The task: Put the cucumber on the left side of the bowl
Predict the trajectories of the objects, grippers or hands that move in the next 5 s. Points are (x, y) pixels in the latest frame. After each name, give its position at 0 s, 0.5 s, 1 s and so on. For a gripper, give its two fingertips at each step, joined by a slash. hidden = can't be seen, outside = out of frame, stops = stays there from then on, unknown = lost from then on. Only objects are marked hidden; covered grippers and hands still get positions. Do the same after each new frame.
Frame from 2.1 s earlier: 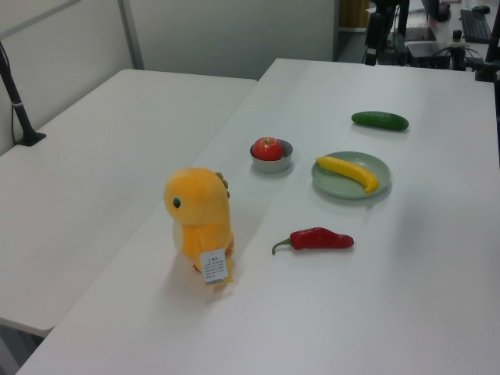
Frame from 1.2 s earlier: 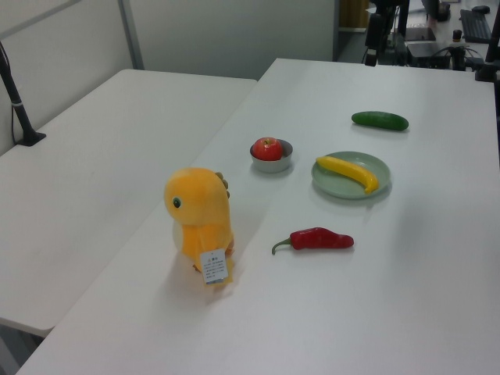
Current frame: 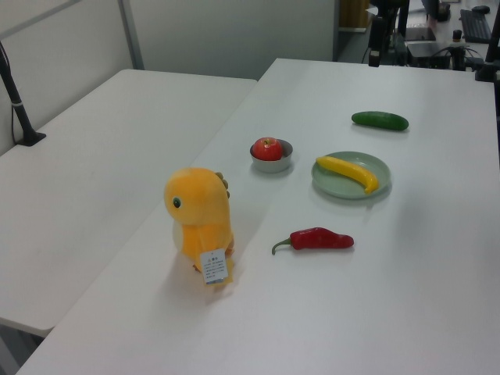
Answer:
green cucumber: (380, 120) (380, 120) (380, 120) (380, 120) (380, 120) (380, 120) (379, 120) (377, 117) (375, 102) (373, 78) (371, 68)
gripper: (382, 53)/(373, 66) (382, 38)/(375, 52) (387, 48)/(380, 61) (388, 77)/(381, 91) (389, 98)/(382, 113) (388, 107)/(381, 123) (387, 118)/(382, 128) (384, 120)/(379, 127) (383, 103)/(379, 110) (379, 80)/(374, 86) (377, 67)/(373, 72)

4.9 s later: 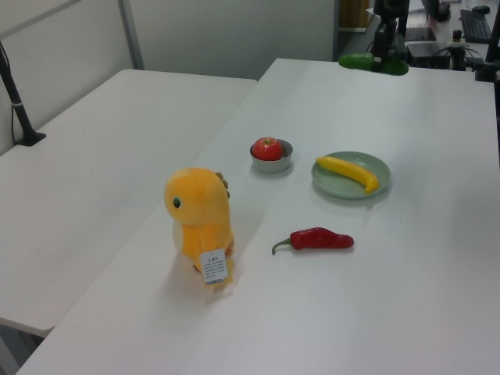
green cucumber: (373, 65) (356, 85) (345, 122) (335, 155) (326, 178) (323, 192) (312, 188) (289, 170) (268, 162) (261, 173) (260, 178)
gripper: (379, 67)/(375, 72) (363, 90)/(359, 95) (352, 123)/(348, 130) (341, 160)/(338, 168) (333, 179)/(329, 189) (329, 192)/(325, 203) (322, 190)/(318, 201) (297, 169)/(292, 180) (275, 162)/(270, 172) (267, 172)/(262, 182) (268, 169)/(261, 184)

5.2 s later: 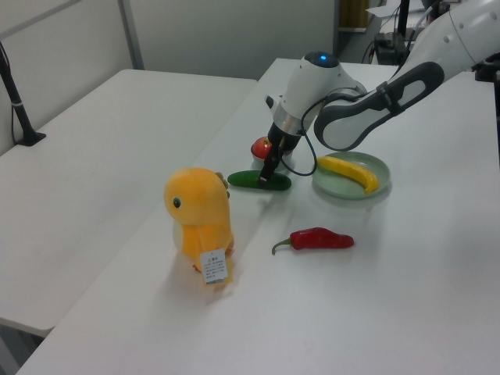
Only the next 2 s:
gripper: (269, 164)/(260, 184) (276, 148)/(267, 167) (337, 90)/(321, 106) (396, 41)/(378, 54) (407, 38)/(395, 49)

